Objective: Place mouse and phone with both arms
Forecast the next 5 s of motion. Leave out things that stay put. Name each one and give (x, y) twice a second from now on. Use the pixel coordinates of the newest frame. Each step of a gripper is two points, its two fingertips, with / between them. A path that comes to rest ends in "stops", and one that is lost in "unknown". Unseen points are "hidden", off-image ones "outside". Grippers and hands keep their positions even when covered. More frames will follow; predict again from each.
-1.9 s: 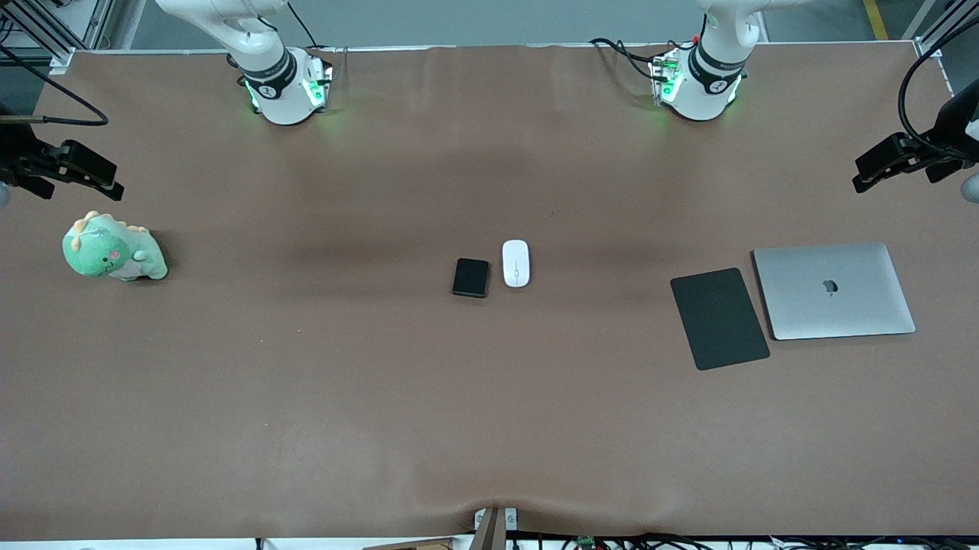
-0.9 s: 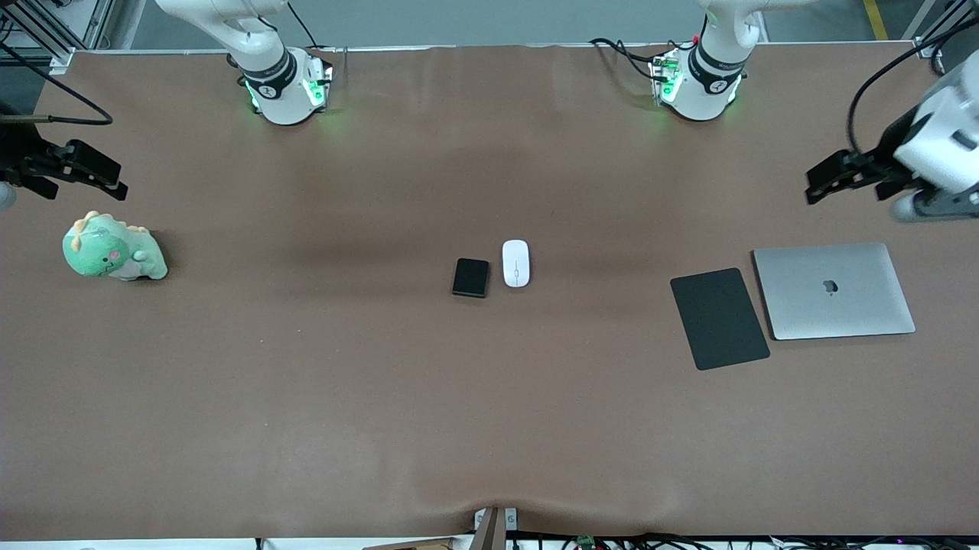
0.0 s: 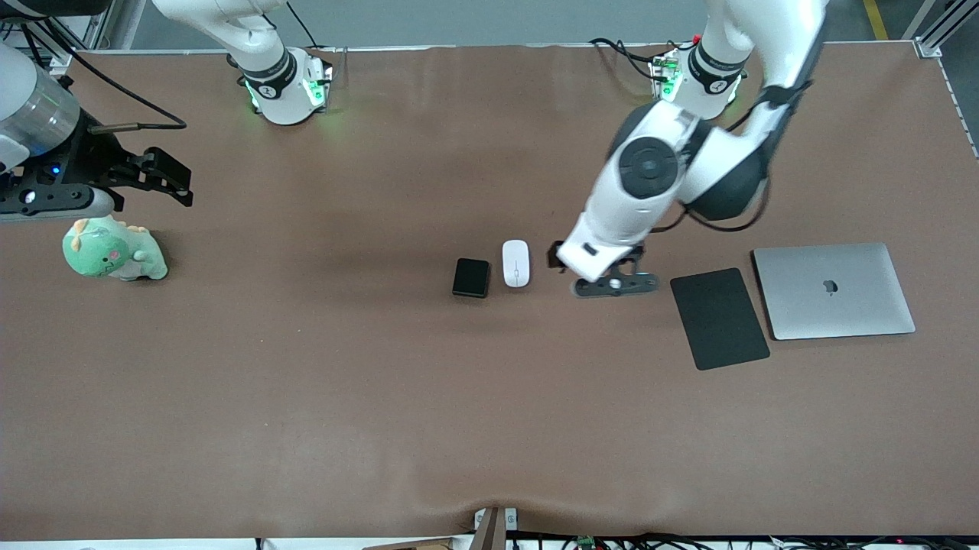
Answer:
white computer mouse: (516, 263) hidden hidden hidden hidden hidden (716, 322) (735, 327) (727, 327) stops
robot's left gripper: (565, 269)/(613, 265) (513, 273)/(554, 267) (498, 267)/(536, 260) (498, 264)/(534, 258) (517, 276)/(541, 272) (610, 315)/(639, 310) (702, 330)/(731, 326) (727, 330)/(753, 326) (717, 329)/(742, 326) (710, 332)/(749, 327) (766, 331)/(817, 323)
robot's right gripper: (125, 205)/(188, 200) (133, 209)/(194, 204) (148, 223)/(205, 223) (163, 231)/(218, 235) (285, 260)/(336, 269) (316, 286)/(364, 294) (391, 280)/(436, 282) (435, 282)/(477, 284) (449, 289)/(489, 289) stops

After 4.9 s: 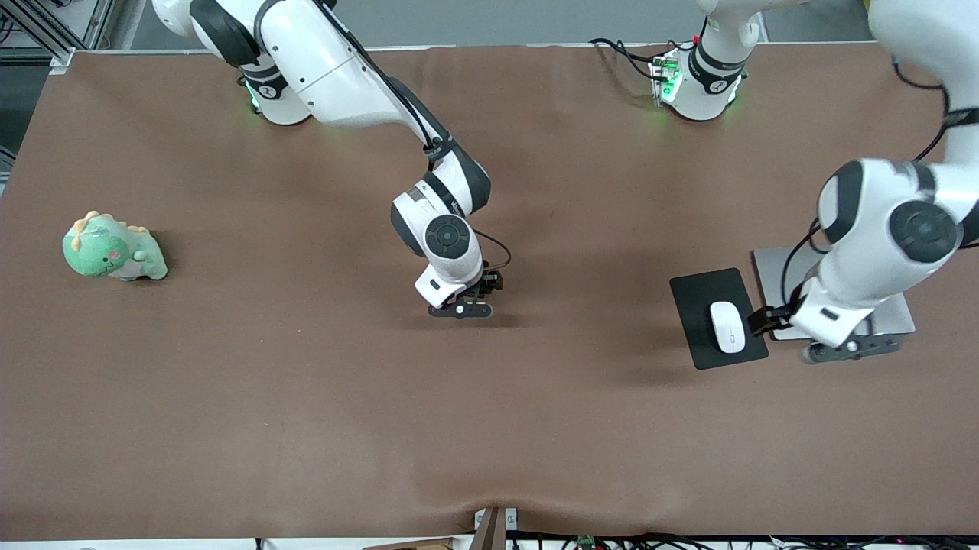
small black phone: (471, 278) (398, 289) (325, 300) (255, 302) (203, 294) (189, 281) stops
robot's left gripper: (757, 333)/(806, 326) (818, 283)/(881, 271) (830, 230)/(899, 223) (850, 195)/(918, 188) (841, 191)/(909, 185) (845, 190)/(913, 184) (846, 195)/(913, 189) (852, 196)/(919, 188) (833, 189)/(900, 185) stops
robot's right gripper: (450, 289)/(488, 289) (452, 289)/(484, 290) (342, 307)/(378, 312) (220, 315)/(253, 314) (183, 306)/(216, 304) (169, 288)/(200, 289) (168, 284)/(204, 286) (146, 303)/(189, 300) (102, 255)/(158, 250) (36, 193)/(101, 191) (44, 172)/(107, 171)

